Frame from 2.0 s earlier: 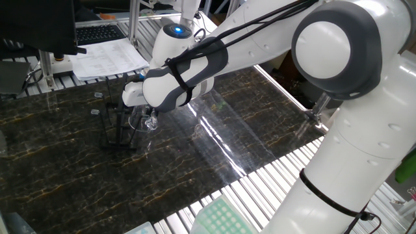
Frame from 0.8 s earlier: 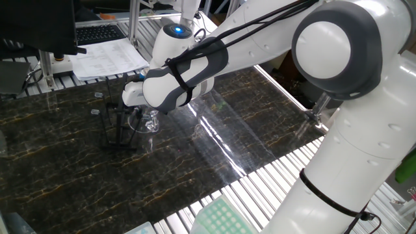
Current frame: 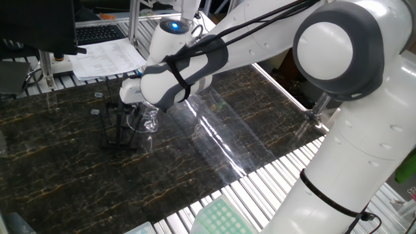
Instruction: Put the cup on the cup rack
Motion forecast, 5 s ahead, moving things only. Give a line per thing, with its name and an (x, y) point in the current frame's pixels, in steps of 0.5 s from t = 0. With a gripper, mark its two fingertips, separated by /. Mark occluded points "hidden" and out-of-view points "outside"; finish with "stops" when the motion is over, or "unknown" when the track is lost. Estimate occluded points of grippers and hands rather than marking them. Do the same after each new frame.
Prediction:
gripper: (162, 112)/(138, 116) (160, 109)/(135, 112) (161, 104)/(136, 108) (167, 99)/(143, 104) (184, 86)/(161, 92) (198, 77)/(176, 84) (202, 84)/(180, 91) (205, 82)/(181, 88) (211, 78)/(187, 84) (213, 78)/(190, 83) (215, 77)/(191, 82)

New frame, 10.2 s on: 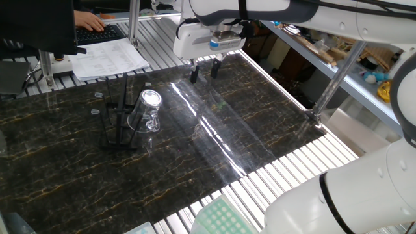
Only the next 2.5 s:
gripper: (215, 77)/(191, 83) (215, 77)/(191, 83) (203, 80)/(203, 80) stops

